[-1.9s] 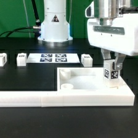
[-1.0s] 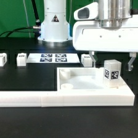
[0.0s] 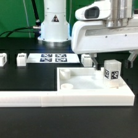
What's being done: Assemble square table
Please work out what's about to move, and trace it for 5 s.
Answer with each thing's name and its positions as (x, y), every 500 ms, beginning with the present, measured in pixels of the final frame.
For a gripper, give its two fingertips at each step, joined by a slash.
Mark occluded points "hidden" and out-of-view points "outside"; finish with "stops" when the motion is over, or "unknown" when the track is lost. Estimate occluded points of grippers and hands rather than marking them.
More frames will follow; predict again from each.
gripper: (101, 70)/(126, 67) (105, 70)/(120, 67) (107, 69)/(118, 68) (106, 68)/(118, 69) (109, 68)/(117, 70) (108, 67)/(117, 71) (102, 67)/(124, 71) (100, 69)/(126, 70) (102, 69)/(127, 68) (101, 70)/(123, 68) (107, 70)/(117, 68)

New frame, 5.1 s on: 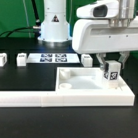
white table leg: (111, 75) (112, 75) (111, 75) (111, 75) (112, 75) (112, 75) (112, 75) (112, 75) (112, 75) (111, 75) (107, 75)
gripper: (107, 70)/(117, 68) (107, 69)/(119, 69) (107, 68)/(118, 70) (109, 68)/(117, 70) (110, 68)/(115, 71) (107, 66)/(117, 72) (101, 66)/(123, 71) (98, 67)/(125, 69) (99, 68)/(126, 68) (106, 68)/(118, 68) (104, 67)/(115, 68)

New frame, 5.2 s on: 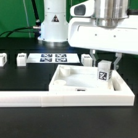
gripper: (101, 67)/(112, 69) (98, 62)/(118, 65) (88, 51)/(115, 52) (89, 51)/(116, 52) (84, 52)/(110, 50) (83, 52)/(108, 51) (82, 53)/(107, 51) (88, 52)/(110, 51) (86, 52)/(107, 51) (84, 53)/(104, 52) (82, 54)/(100, 53)

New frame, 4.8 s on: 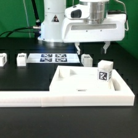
white table leg: (87, 60) (87, 60) (87, 60) (87, 60) (87, 60) (87, 60) (87, 60) (86, 60) (86, 60) (84, 55) (82, 46)
gripper: (83, 54)/(102, 53) (80, 54)/(99, 53) (79, 54)/(97, 53) (78, 53)/(96, 52) (79, 53)/(97, 53) (79, 55)/(96, 54) (77, 58)/(94, 58) (78, 58)/(94, 59) (82, 58)/(89, 59) (80, 55)/(88, 55) (77, 40)/(85, 40)

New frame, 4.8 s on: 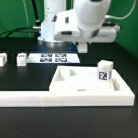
white table leg: (82, 46) (82, 45) (81, 44) (77, 42) (72, 41) (69, 43) (66, 50) (62, 54) (59, 57) (57, 59) (58, 60)
gripper: (78, 45)/(86, 45) (78, 43)/(86, 43) (76, 42)/(85, 42) (75, 40)/(84, 40) (68, 38)/(77, 38) (64, 39)/(74, 39) (60, 48)/(71, 48) (59, 50)/(70, 51) (54, 52)/(65, 52) (50, 55)/(62, 56) (51, 57)/(63, 57)

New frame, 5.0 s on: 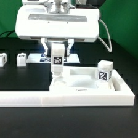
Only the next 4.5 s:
white table leg: (58, 60) (61, 63) (61, 66) (62, 68) (62, 70) (61, 70) stops
gripper: (51, 57)/(63, 57) (55, 59)/(66, 59) (54, 63)/(66, 63) (55, 65)/(67, 65) (55, 67)/(66, 68) (54, 68)/(66, 68) (50, 69)/(70, 69) (46, 64)/(71, 65) (43, 58)/(70, 59) (47, 62)/(72, 61)

